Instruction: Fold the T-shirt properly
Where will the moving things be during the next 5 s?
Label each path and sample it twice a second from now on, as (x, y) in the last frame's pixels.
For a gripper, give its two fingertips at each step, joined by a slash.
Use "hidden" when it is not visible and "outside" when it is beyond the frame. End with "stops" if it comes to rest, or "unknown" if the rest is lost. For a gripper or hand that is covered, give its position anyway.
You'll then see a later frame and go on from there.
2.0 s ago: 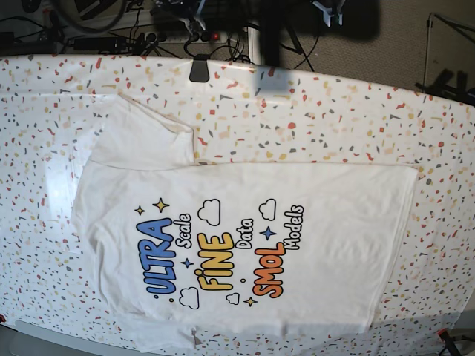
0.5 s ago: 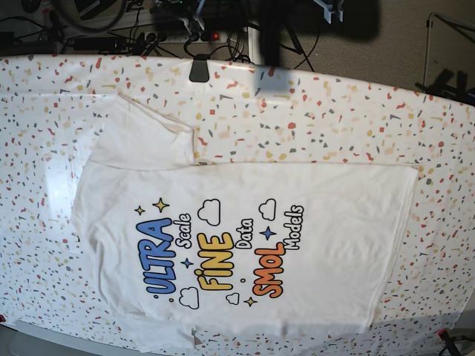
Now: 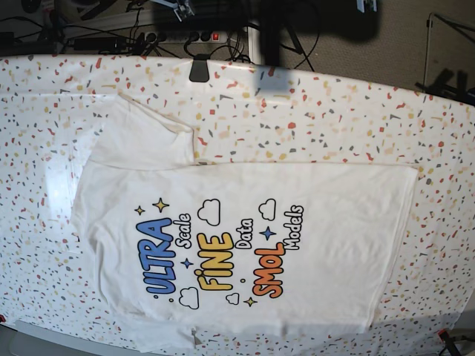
robot's left gripper: outside (391, 5)/(382, 4) (417, 38)/(407, 32) (441, 91)/(427, 74) (406, 145)/(394, 127) (397, 173)/(388, 156) (402, 185)/(393, 170) (395, 193)/(388, 178) (388, 178)/(388, 178) stops
robot's right gripper: outside/(195, 1) outside (140, 21)/(133, 28) (136, 46)/(129, 53) (128, 69)/(120, 76) (128, 69)/(120, 76) (117, 78)/(110, 85) (109, 77)/(101, 83) (109, 77)/(101, 83) (118, 83)/(105, 93) (111, 97)/(97, 112)

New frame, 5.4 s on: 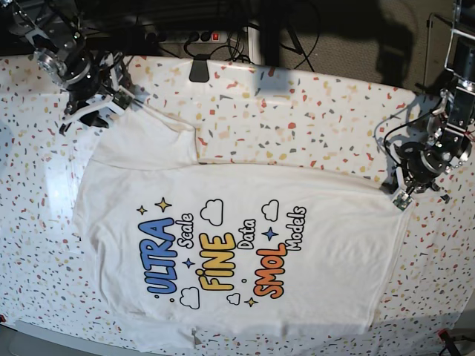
white printed T-shirt: (234, 237) (234, 237) (237, 231) (240, 225) (239, 195) (242, 184) (243, 201) (243, 208) (244, 211) stops
robot's left gripper: (387, 177)/(387, 176) (390, 179)/(389, 178) (390, 179)/(389, 178) (402, 170)/(402, 169) (409, 133)/(408, 133) (429, 118)/(428, 117) (417, 152)/(417, 151) (415, 178)/(414, 177) (403, 186)/(402, 185) (406, 189)/(406, 189) (422, 199)/(409, 194)
robot's right gripper: (122, 108)/(113, 124) (135, 121)/(128, 138) (136, 125)/(135, 126) (120, 114)/(120, 116) (117, 71)/(116, 72) (114, 70)/(113, 71) (100, 136)/(98, 137) (112, 167)/(110, 167) (109, 183)/(108, 184) (122, 186)/(121, 187) (109, 211)/(95, 218)

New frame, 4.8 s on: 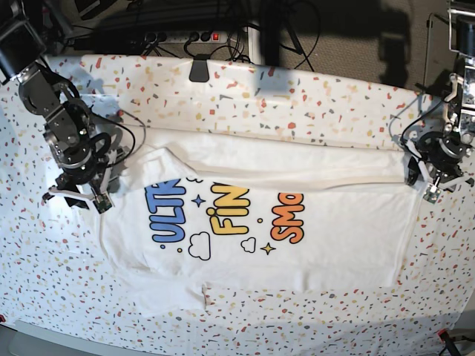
white printed T-shirt: (244, 214) (244, 214) (244, 214) (241, 209) (238, 201) (234, 194) (232, 192) (232, 192) (233, 191) (235, 184) (232, 173)
robot's left gripper: (424, 192)/(410, 184) (401, 205)/(397, 204) (389, 188)/(388, 188) (382, 177)/(382, 177) (378, 144)/(378, 144) (364, 115)/(364, 115) (388, 126)/(379, 118) (400, 150)/(392, 139) (409, 152)/(405, 146) (402, 111)/(401, 110) (397, 95)/(397, 94)
robot's right gripper: (115, 197)/(100, 207) (113, 206)/(112, 206) (135, 180)/(134, 181) (139, 162)/(138, 162) (130, 124)/(129, 124) (123, 108)/(122, 109) (115, 109)/(114, 109) (115, 109)/(114, 109) (116, 111)/(115, 111) (115, 104)/(115, 104) (90, 82)/(89, 82)

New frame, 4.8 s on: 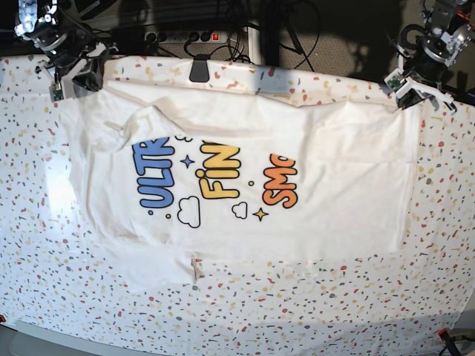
white printed T-shirt: (235, 176) (232, 173) (234, 172) (235, 172) (233, 170) (225, 160) stops
robot's left gripper: (395, 94)/(395, 94) (402, 98)/(402, 98) (407, 106)/(407, 106) (405, 107)/(405, 106) (405, 107)/(404, 107) (404, 107)/(403, 107) (436, 122)/(421, 107) (435, 166)/(415, 156) (409, 240)/(391, 239) (391, 245)/(375, 246) (383, 243)/(366, 243)
robot's right gripper: (102, 88)/(102, 88) (83, 83)/(82, 83) (85, 101)/(84, 102) (91, 88)/(72, 103) (99, 82)/(91, 93) (78, 67)/(77, 68) (85, 88)/(72, 98) (73, 141)/(59, 147) (91, 173)/(78, 179) (92, 172)/(79, 177) (92, 169)/(79, 175)

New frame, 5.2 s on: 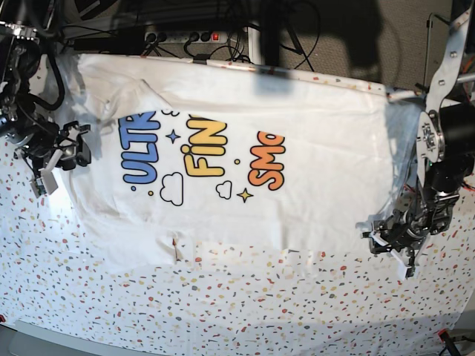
white printed T-shirt: (226, 159) (226, 159) (226, 159) (226, 159) (226, 159) (226, 159) (226, 159) (223, 161) (218, 171) (215, 177) (217, 167)
robot's left gripper: (389, 248)/(372, 249) (389, 240)/(372, 241) (366, 236)/(359, 236) (361, 237)/(360, 237) (354, 239)/(354, 238) (355, 239)/(354, 239) (354, 239)/(354, 239) (355, 240)/(354, 240) (360, 275)/(359, 275) (345, 267)/(345, 267) (351, 248)/(350, 248)
robot's right gripper: (92, 169)/(79, 175) (92, 169)/(79, 174) (92, 172)/(79, 177) (81, 213)/(67, 217) (88, 252)/(71, 255) (104, 237)/(85, 238) (105, 227)/(88, 228) (92, 233)/(91, 233) (92, 242)/(91, 242) (95, 251)/(94, 252) (91, 230)/(89, 231)

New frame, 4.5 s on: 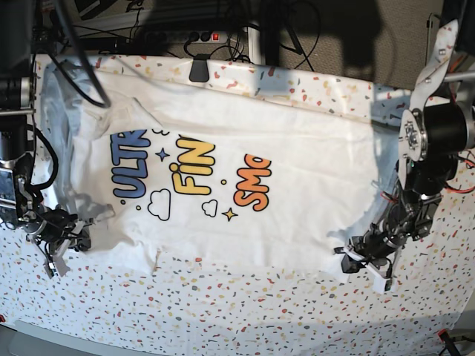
white printed T-shirt: (215, 178) (217, 168) (219, 158) (222, 142) (223, 131) (225, 129) (225, 130) (234, 132) (287, 140) (274, 139) (260, 139)
robot's left gripper: (346, 269)/(345, 269) (348, 248)/(347, 248) (376, 236)/(375, 235) (398, 205)/(396, 205) (402, 175)/(401, 175) (415, 168)/(395, 163) (416, 164)/(398, 161) (392, 158)/(383, 157) (452, 173)/(450, 173) (403, 171)/(400, 171) (328, 165)/(325, 164)
robot's right gripper: (93, 252)/(92, 252) (91, 231)/(90, 232) (69, 213)/(68, 213) (64, 175)/(62, 175) (79, 149)/(77, 150) (89, 132)/(69, 138) (89, 143)/(70, 149) (88, 150)/(69, 155) (90, 169)/(71, 173) (100, 168)/(81, 173) (100, 168)/(81, 173)

